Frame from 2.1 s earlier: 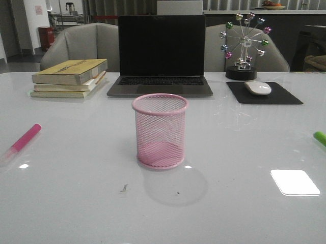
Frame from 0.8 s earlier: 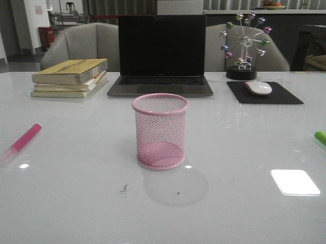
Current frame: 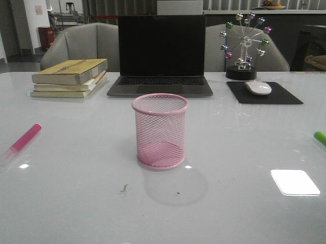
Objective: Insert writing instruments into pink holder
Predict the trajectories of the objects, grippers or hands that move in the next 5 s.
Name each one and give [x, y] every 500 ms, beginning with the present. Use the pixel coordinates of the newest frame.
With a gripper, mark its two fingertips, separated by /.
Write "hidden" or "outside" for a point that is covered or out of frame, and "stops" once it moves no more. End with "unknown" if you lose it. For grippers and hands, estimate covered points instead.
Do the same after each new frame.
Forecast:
green marker: [322, 139] [322, 139] [322, 139] [322, 139] [322, 139] [324, 141] [315, 119] [247, 61] [172, 47] [160, 98] [155, 119]
robot's right gripper: outside outside outside outside [317, 145]/outside [319, 151]/outside [312, 132]/outside [228, 26]/[244, 26] [159, 8]/[176, 8] [147, 78]/[163, 75] [165, 28]/[190, 26]

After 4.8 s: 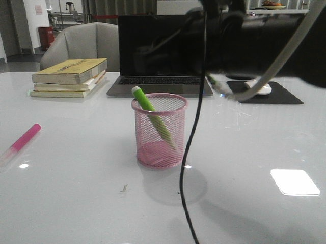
robot's left gripper: outside outside outside outside outside/[14, 100] [20, 124]/[45, 127] [27, 127]/[51, 130] [26, 131]/[51, 134] [25, 137]/[49, 139] [25, 138]/[50, 140] [31, 138]/[41, 139]
robot's right gripper: [145, 54]/[168, 51] [237, 24]/[264, 21] outside outside stops

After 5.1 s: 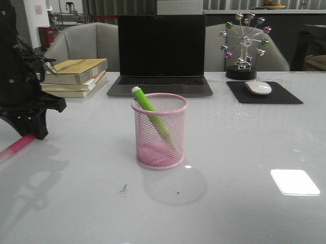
pink marker: [17, 146] [20, 53] [60, 8] [141, 44] [174, 68] [169, 101] [166, 120] stops
robot's left gripper: [30, 137]/[40, 139] [33, 41]/[44, 42] outside outside [183, 52]/[194, 54] [179, 53]/[198, 57] [173, 35]/[196, 38] outside outside outside outside

